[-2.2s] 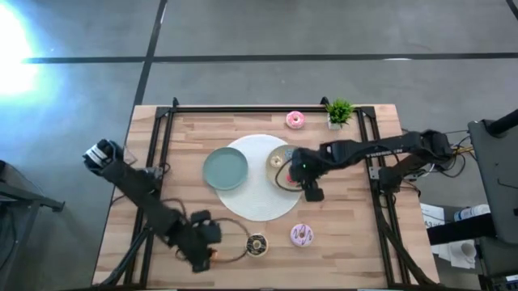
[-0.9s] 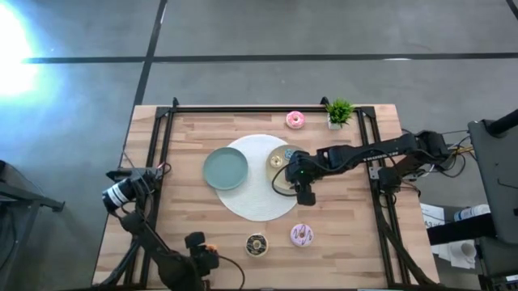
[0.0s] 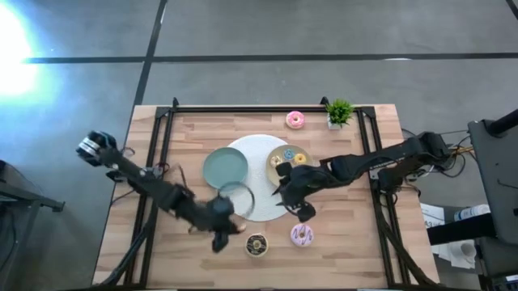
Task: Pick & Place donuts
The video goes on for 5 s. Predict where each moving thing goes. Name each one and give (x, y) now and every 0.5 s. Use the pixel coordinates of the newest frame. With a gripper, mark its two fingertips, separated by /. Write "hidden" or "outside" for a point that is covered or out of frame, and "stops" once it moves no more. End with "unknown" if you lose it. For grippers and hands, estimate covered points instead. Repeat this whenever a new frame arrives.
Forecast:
small red-iced donut with orange base: (241, 227) (261, 203) (264, 201) (267, 199) hidden hidden hidden (299, 166) stops
robot's left gripper: (239, 233)/(239, 233) (257, 207)/(257, 207) (267, 202)/(267, 202) (265, 202)/(265, 202) (263, 185)/(265, 189) (249, 176)/(254, 183) (247, 180)/(252, 187) (246, 182)/(251, 188) (245, 204)/(247, 213) (255, 234)/(256, 243) (255, 235)/(256, 241)
robot's right gripper: (277, 204)/(273, 196) (272, 208)/(267, 196) (271, 208)/(267, 197) (270, 204)/(268, 198) (275, 190)/(275, 190) (304, 171)/(304, 171) (302, 169)/(303, 167) (304, 168)/(307, 160) (303, 174)/(301, 164) (306, 189)/(304, 179) (308, 195)/(306, 184)

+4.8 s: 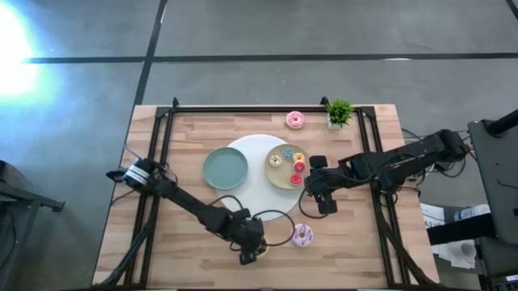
chocolate donut: (257, 247) hidden hidden hidden (217, 160) stops
purple striped donut: (302, 234) (302, 234) (302, 234) (302, 234) (302, 234) (302, 234) (301, 235) (299, 237) (296, 237) (290, 234) (267, 210)
robot's left gripper: (255, 238)/(257, 246) (252, 230)/(252, 230) (222, 163)/(222, 163) (212, 155)/(213, 156) (212, 151)/(216, 156) (230, 160)/(234, 166) (231, 178)/(235, 184) (231, 181)/(235, 187) (231, 180)/(235, 186) (231, 180)/(235, 186) (213, 178)/(219, 183)
robot's right gripper: (308, 195)/(306, 184) (308, 191)/(306, 180) (307, 174)/(308, 163) (304, 175)/(307, 165) (309, 185)/(309, 175) (316, 207)/(314, 197) (309, 228)/(305, 218) (302, 234)/(299, 224) (298, 235)/(296, 225) (292, 237)/(290, 227) (270, 205)/(270, 205)

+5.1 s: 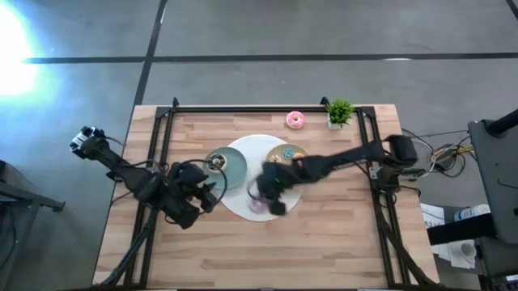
purple striped donut: (260, 203) (232, 166) (233, 164) stops
robot's left gripper: (210, 177)/(216, 182) (209, 178)/(214, 183) (202, 168)/(208, 173) (202, 167)/(208, 171) (202, 166)/(209, 170) (203, 162)/(209, 166) (203, 161)/(210, 165) stops
robot's right gripper: (259, 196)/(259, 196) (233, 161)/(233, 160) (234, 157)/(235, 154) (238, 159)/(238, 148) (276, 122)/(283, 113) (285, 120)/(292, 114) (288, 126)/(295, 120) (285, 120)/(291, 114) (288, 128)/(294, 122) (289, 129)/(291, 127) (271, 135)/(271, 134)

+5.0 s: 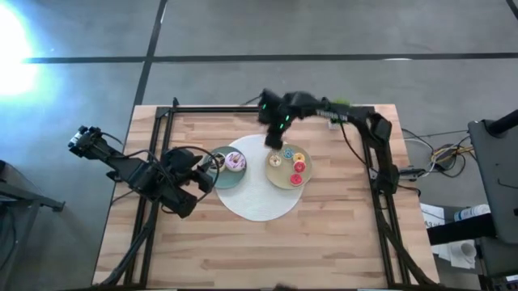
robot's left gripper: (204, 157)/(210, 161) (202, 159)/(209, 163) (186, 164)/(194, 166) (188, 166)/(195, 168) (188, 166)/(195, 168) (197, 171)/(204, 173) (213, 172)/(217, 173) (213, 184)/(217, 186) (213, 186)/(217, 189) (221, 182)/(225, 185) (228, 167)/(231, 169)
robot's right gripper: (271, 135)/(271, 134) (230, 165)/(230, 164) (225, 178)/(225, 178) (226, 180)/(226, 180) (227, 184)/(226, 176) (229, 187)/(227, 177) (231, 186)/(229, 175) (243, 174)/(242, 163) (258, 163)/(260, 151) (274, 158)/(276, 147) (311, 160)/(315, 152)

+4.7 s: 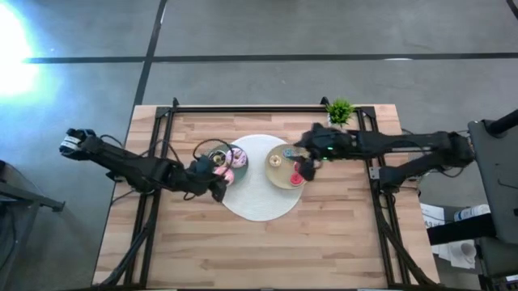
robot's left gripper: (225, 179)/(228, 181) (236, 163)/(239, 167) (247, 170)/(248, 174) (242, 171)/(242, 175) (221, 163)/(221, 166) (216, 167)/(215, 171) (216, 168)/(216, 171) (209, 166)/(209, 170) (205, 166)/(205, 171) stops
robot's right gripper: (289, 158)/(292, 147) (323, 165)/(323, 156) (337, 186)/(332, 176) (331, 198)/(324, 188) (333, 189)/(327, 179) (326, 186)/(323, 177) stops

